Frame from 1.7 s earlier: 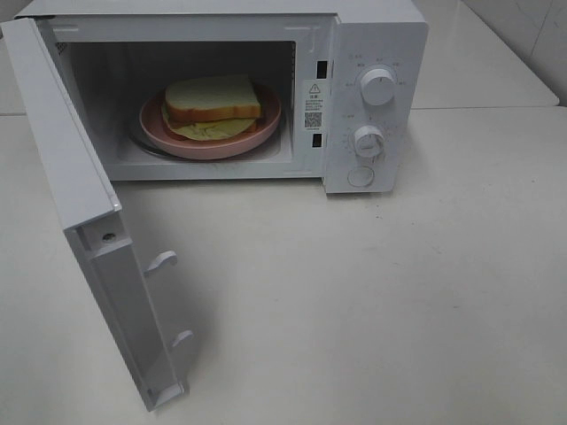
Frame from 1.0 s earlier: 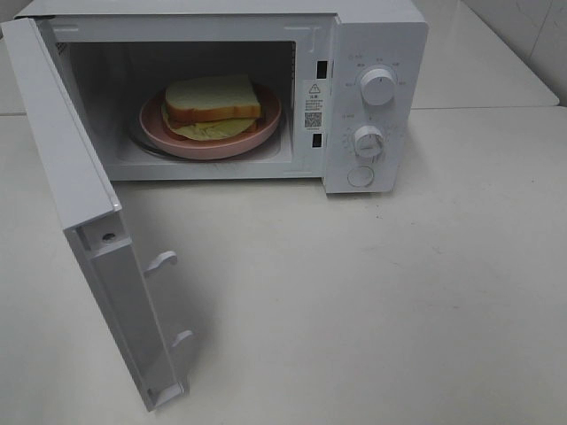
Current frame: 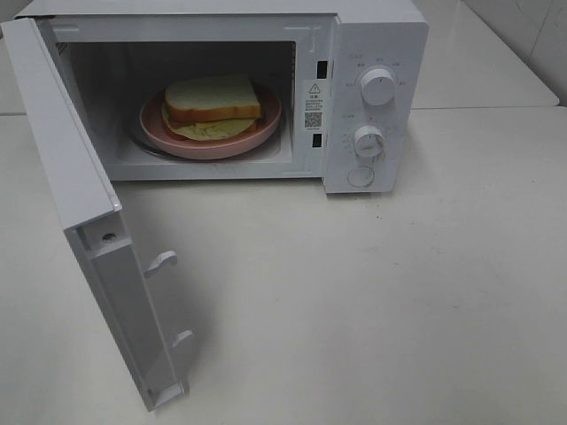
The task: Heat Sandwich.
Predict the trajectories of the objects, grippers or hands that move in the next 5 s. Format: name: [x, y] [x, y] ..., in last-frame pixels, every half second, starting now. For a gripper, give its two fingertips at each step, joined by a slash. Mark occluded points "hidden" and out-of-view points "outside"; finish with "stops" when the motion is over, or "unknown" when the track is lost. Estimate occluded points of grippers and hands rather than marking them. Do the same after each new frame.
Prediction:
white microwave door: [87, 200] [87, 200] [87, 200] [87, 200] [87, 200] [87, 200] [87, 200] [87, 200] [96, 197] [138, 169] [184, 129]
left gripper: outside outside outside outside outside outside outside outside outside [74, 131]/[78, 137] [133, 110]/[137, 116]

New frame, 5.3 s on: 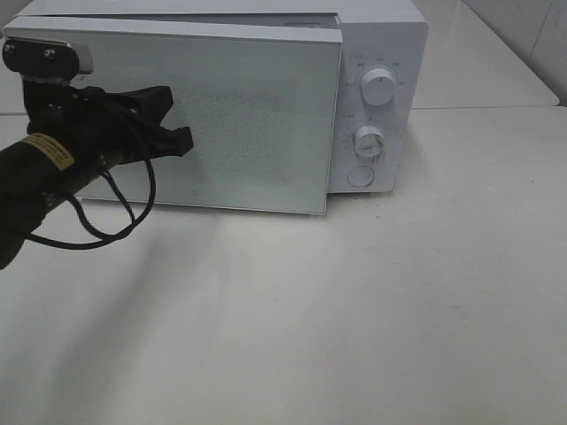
left gripper: [166, 91]/[171, 97] [225, 77]/[230, 81] [274, 67]/[279, 72] [294, 59]/[299, 64] [284, 62]/[289, 67] [238, 80]/[244, 85] [195, 108]/[202, 114] [178, 188]/[186, 196] [84, 214]/[92, 224] outside outside

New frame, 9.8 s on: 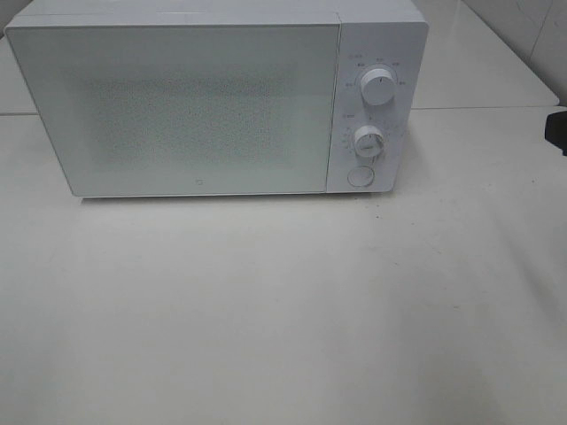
right gripper: [547, 125]/[565, 122] [524, 106]/[565, 104] [472, 134]/[538, 135] [421, 162]/[488, 164] [378, 176]/[447, 176] [365, 177]/[433, 177] [352, 161]/[417, 161] [336, 142]/[399, 141] [335, 141]/[396, 140] [339, 144]/[396, 142] [349, 142]/[388, 142]

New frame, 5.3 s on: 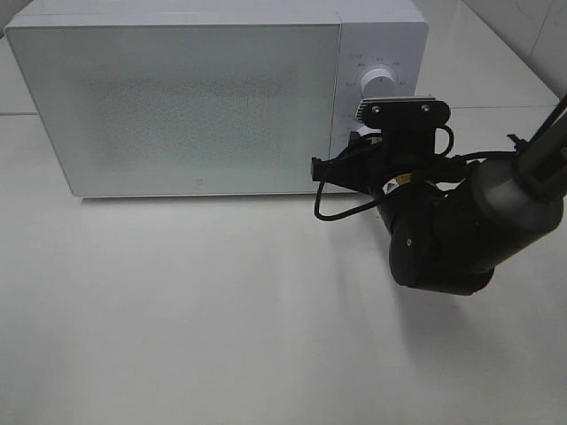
right gripper: [354, 141]/[382, 142] [354, 139]/[382, 143] [359, 132]/[378, 151] [369, 127]/[368, 155] [375, 128]/[362, 155] [376, 126]/[361, 157] [377, 124]/[360, 159] [377, 120]/[359, 163] [374, 117]/[356, 181] [357, 145]/[360, 207] [324, 187]/[369, 232]

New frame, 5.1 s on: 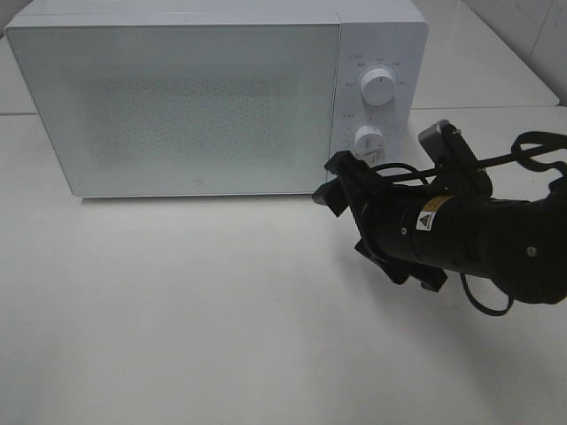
right gripper: [318, 196]/[371, 237] [347, 279]/[370, 287] [392, 337]/[406, 341] [493, 330]/[507, 353] outside outside outside outside outside outside outside

